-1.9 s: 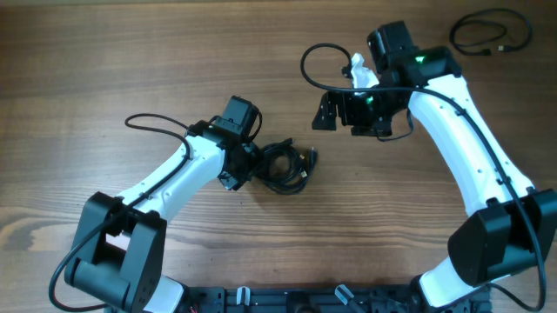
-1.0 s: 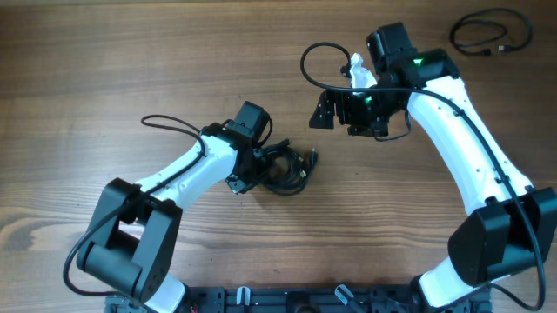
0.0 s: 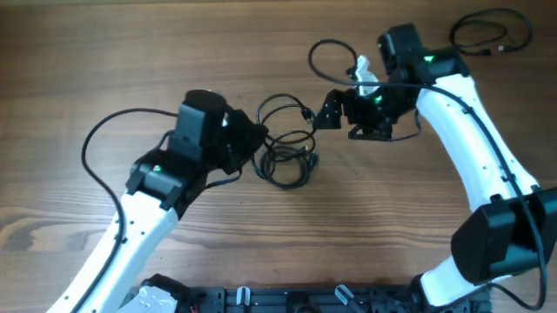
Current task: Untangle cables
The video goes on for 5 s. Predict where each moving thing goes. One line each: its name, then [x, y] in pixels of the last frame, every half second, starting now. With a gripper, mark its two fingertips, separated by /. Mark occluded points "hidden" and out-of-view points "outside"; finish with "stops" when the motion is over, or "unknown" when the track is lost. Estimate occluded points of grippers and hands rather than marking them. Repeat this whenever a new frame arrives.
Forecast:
black cable with silver plugs: [284, 127] [308, 103] [320, 115] [348, 103] [325, 91] [320, 93] [321, 109] [327, 122] [360, 106] [440, 86] [491, 82]
thin black cable with black plugs: [286, 167] [288, 162] [291, 159] [343, 145] [331, 147] [331, 158] [349, 186] [346, 202] [351, 202] [359, 203] [359, 203]
robot's left gripper: [265, 131]/[265, 131] [285, 105]/[285, 104] [290, 114]/[290, 114] [270, 137]/[270, 136] [269, 143]/[269, 143] [268, 148]/[268, 147] [265, 149]/[265, 149] [203, 164]/[203, 164] [189, 157]/[192, 153] [179, 171]/[195, 144] [179, 173]/[196, 146]
robot's right gripper: [316, 126]/[350, 135] [325, 127]/[354, 137] [353, 126]/[353, 126] [409, 66]/[409, 66] [366, 54]/[366, 54] [358, 49]/[358, 48] [380, 69]/[380, 69] [435, 79]/[435, 79] [449, 79]/[450, 80] [471, 37]/[472, 38] [549, 62]/[550, 62]

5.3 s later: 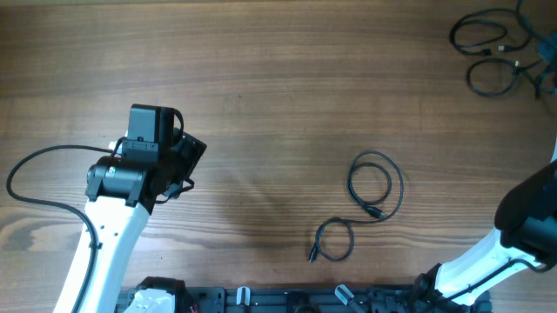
black cable with silver plugs: [507, 78] [505, 84] [483, 106] [493, 98] [497, 106] [498, 110] stops
thin black cable with black plugs: [359, 203] [359, 203] [359, 203] [359, 203] [359, 203] [358, 203] [355, 205] [334, 182] [308, 153] [301, 138] [298, 131]
robot's left gripper: [180, 173]/[196, 146] [181, 173]/[197, 145] [180, 173]/[198, 145] [180, 173]/[198, 145] [180, 174]/[198, 145] [187, 177]/[206, 146] [196, 180]/[217, 151] [232, 181]/[257, 155] [234, 174]/[255, 154] [237, 165]/[267, 157] [246, 175]/[272, 170]
robot's right gripper: outside [548, 75]/[549, 75] [548, 65]/[548, 66] [549, 67]/[550, 67] [506, 41]/[543, 65] [374, 114]/[404, 135] [373, 179]/[406, 190] [340, 135]/[340, 135] [324, 118]/[324, 118] [315, 123]/[316, 123] [314, 100]/[314, 100]

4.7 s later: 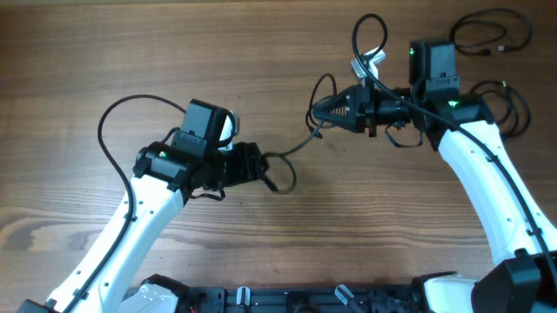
thin black cable with black plugs: [303, 136] [294, 127] [274, 121] [296, 126] [318, 115] [334, 125] [435, 155] [489, 170] [488, 166] [486, 158] [485, 156]
robot's left gripper: [241, 172]/[268, 166] [237, 165]/[263, 155] [181, 176]/[205, 157] [168, 180]/[189, 158] [169, 184]/[194, 155] [187, 178]/[217, 150] stops
robot's right gripper: [315, 111]/[315, 112] [305, 106]/[305, 106] [305, 98]/[305, 99] [371, 125]/[372, 125] [360, 121]/[361, 122] [363, 124]/[363, 124] [526, 150]/[527, 150] outside [527, 165]/[541, 195] [474, 134]/[492, 160] [477, 88]/[506, 111]

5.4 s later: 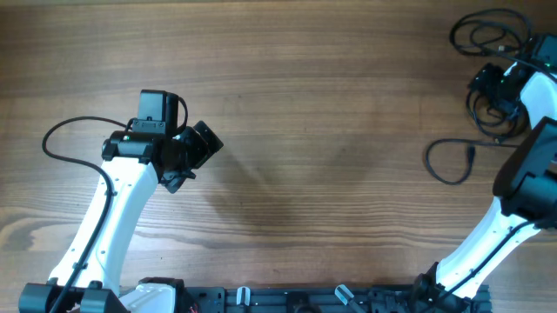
black cable with silver plugs: [498, 110] [489, 103] [482, 95] stops
robot's right gripper: [474, 86]/[500, 106] [449, 75]/[469, 88] [442, 57]/[471, 75] [542, 111]/outside outside outside [539, 102]/outside [441, 77]/[479, 105] [409, 137]/[459, 148] [402, 161]/[452, 169] [396, 177]/[445, 184]

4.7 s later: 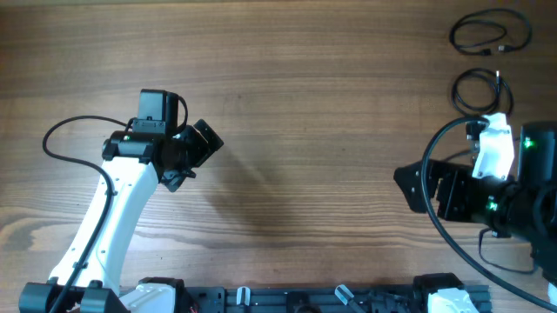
robot's right gripper: [396, 174]/[445, 181] [399, 176]/[448, 183] [401, 179]/[451, 186] [412, 175]/[464, 174] [385, 188]/[432, 170] [381, 179]/[431, 156] [386, 167]/[438, 148] [386, 163]/[436, 148] [387, 165]/[435, 156] [394, 162]/[442, 157] [389, 164]/[437, 156]

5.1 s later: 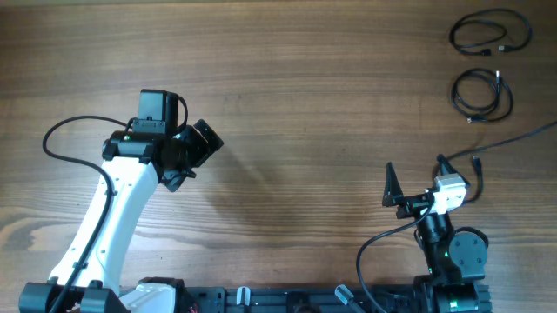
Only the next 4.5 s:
robot's left gripper: [187, 172]/[218, 143] [187, 172]/[218, 143] [187, 172]/[218, 143] [187, 172]/[218, 143] [174, 170]/[211, 147] [178, 185]/[219, 183] [180, 196]/[221, 202] [178, 195]/[220, 205] [175, 174]/[219, 189] [164, 152]/[214, 173]

